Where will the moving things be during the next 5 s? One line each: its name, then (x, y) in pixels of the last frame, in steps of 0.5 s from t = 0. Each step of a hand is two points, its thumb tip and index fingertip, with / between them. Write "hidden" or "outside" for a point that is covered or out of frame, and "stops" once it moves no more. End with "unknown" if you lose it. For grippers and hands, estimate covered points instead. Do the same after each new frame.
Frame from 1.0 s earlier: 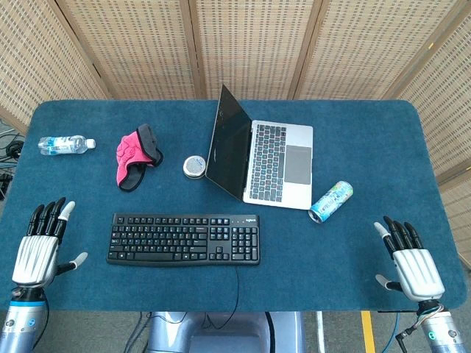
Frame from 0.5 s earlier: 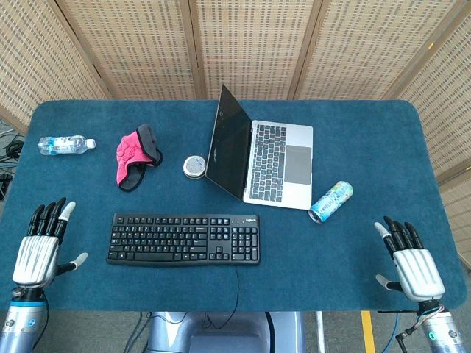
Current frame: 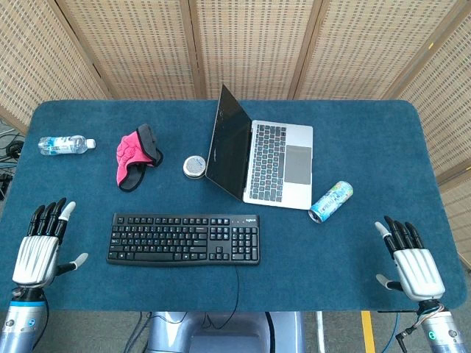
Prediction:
left robot hand: (86, 254)/(74, 203) (89, 247)/(82, 202) (97, 242)/(109, 211) (113, 249)/(130, 224) (125, 254)/(141, 232) (128, 255)/(143, 235) (128, 256)/(142, 236) (128, 256)/(142, 235) (128, 252)/(142, 228) (117, 248)/(124, 208) (100, 247)/(96, 196)

